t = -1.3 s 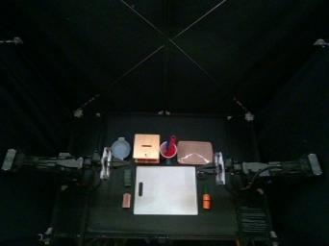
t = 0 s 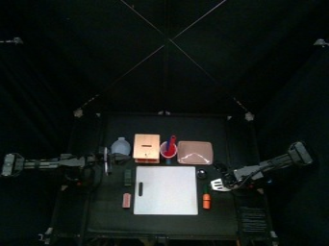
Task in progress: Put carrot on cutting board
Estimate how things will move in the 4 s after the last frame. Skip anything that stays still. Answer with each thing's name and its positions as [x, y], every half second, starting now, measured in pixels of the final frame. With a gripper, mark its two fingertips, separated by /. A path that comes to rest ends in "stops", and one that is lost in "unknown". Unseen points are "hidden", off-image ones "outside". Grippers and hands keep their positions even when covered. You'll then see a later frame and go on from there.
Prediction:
orange toy carrot: [207, 199] [207, 199] [205, 200] [197, 198] [186, 194] [176, 190] stops
right gripper: [210, 184]/[213, 190] [203, 194]/[212, 197] [199, 199]/[210, 200] [192, 199]/[201, 199] [182, 196]/[190, 196] [171, 193]/[180, 192] [170, 187]/[180, 189] [172, 180]/[184, 185] [174, 173]/[188, 182]

